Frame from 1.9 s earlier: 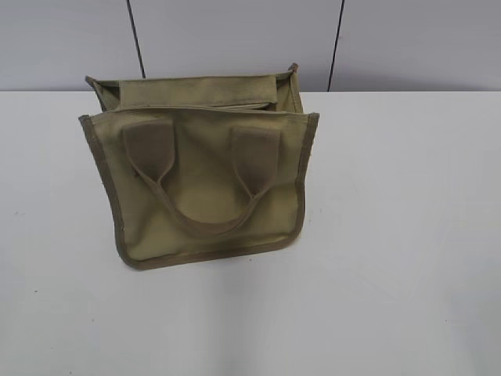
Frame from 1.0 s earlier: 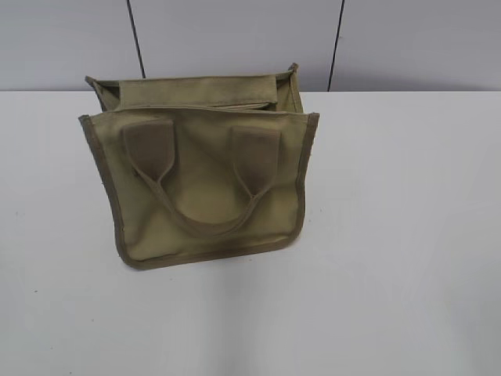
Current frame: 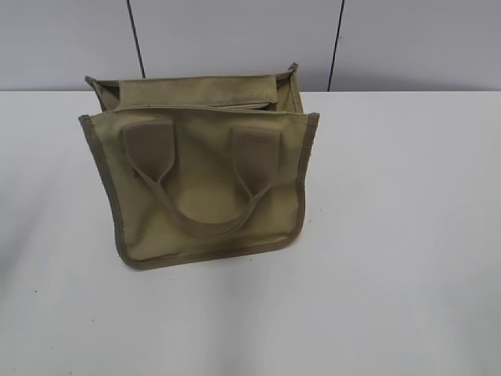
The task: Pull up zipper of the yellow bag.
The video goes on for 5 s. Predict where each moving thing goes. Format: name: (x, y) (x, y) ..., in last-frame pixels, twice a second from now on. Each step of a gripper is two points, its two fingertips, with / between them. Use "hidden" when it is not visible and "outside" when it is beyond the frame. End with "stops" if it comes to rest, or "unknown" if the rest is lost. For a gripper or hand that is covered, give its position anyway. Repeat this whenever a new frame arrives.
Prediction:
robot's left gripper: outside (63, 158)/(81, 164) (115, 170)/(127, 176) (127, 167)/(137, 173) (127, 159)/(127, 160) (71, 83)/(71, 83) (46, 62)/(46, 62) (44, 51)/(45, 52) (50, 54)/(50, 55) (50, 55)/(50, 55) (53, 61)/(53, 62)
robot's right gripper: outside outside outside outside outside outside outside outside (352, 123)/(400, 113) (129, 85)/(174, 83) (71, 90)/(102, 88)

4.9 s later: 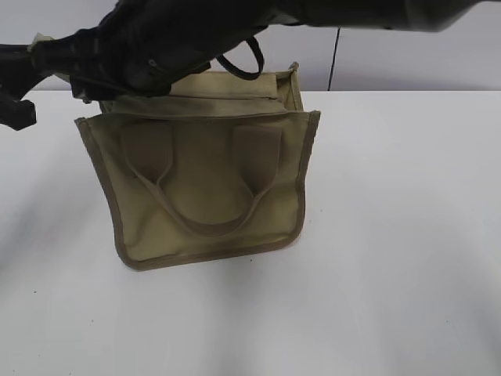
robot's left gripper: (51, 59)/(51, 59) (55, 63)/(55, 63) (57, 66)/(57, 66) (50, 69)/(51, 69) (46, 66)/(47, 66) (43, 51)/(43, 51) (50, 47)/(50, 47) (49, 49)/(50, 49) (44, 59)/(45, 59) (47, 52)/(47, 53) (51, 57)/(52, 57)
robot's right gripper: (76, 88)/(107, 86) (73, 103)/(99, 101) (89, 105)/(89, 105) (122, 80)/(122, 80) (144, 87)/(149, 86) (81, 94)/(112, 91) (93, 91)/(99, 90) (107, 80)/(107, 80) (137, 81)/(137, 81) (134, 93)/(150, 83) (117, 82)/(127, 54)

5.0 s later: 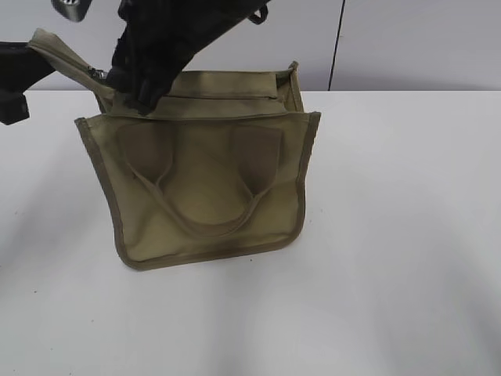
robot's left gripper: (51, 57)/(52, 57) (54, 55)/(54, 55) (55, 57)/(56, 57) (46, 67)/(47, 68) (46, 67)/(47, 67) (48, 64)/(48, 64) (45, 69)/(45, 69) (42, 73)/(42, 73) (39, 73)/(39, 73) (38, 72)/(38, 72) (41, 63)/(42, 63)
robot's right gripper: (117, 82)/(127, 54) (104, 92)/(111, 68) (107, 89)/(110, 79) (108, 89)/(110, 79) (108, 96)/(112, 83) (108, 89)/(110, 81) (109, 89)/(110, 84) (118, 95)/(118, 92) (143, 109)/(143, 109) (135, 100)/(137, 95) (75, 99)/(93, 88)

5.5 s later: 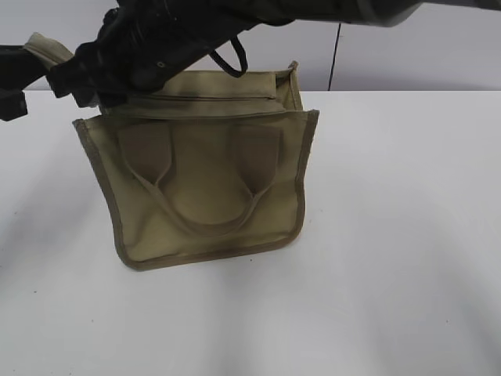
robot's left gripper: (43, 59)/(44, 59) (47, 54)/(47, 54) (45, 56)/(46, 57) (43, 69)/(43, 69) (36, 80)/(36, 80) (18, 90)/(35, 95) (10, 209)/(49, 216) outside/(25, 285) outside stops
robot's right gripper: (79, 97)/(100, 90) (90, 87)/(100, 85) (112, 83)/(112, 83) (191, 90)/(191, 90) (287, 104)/(287, 104) (302, 111)/(319, 100) (316, 89)/(355, 67) (423, 121)/(469, 88) outside stops

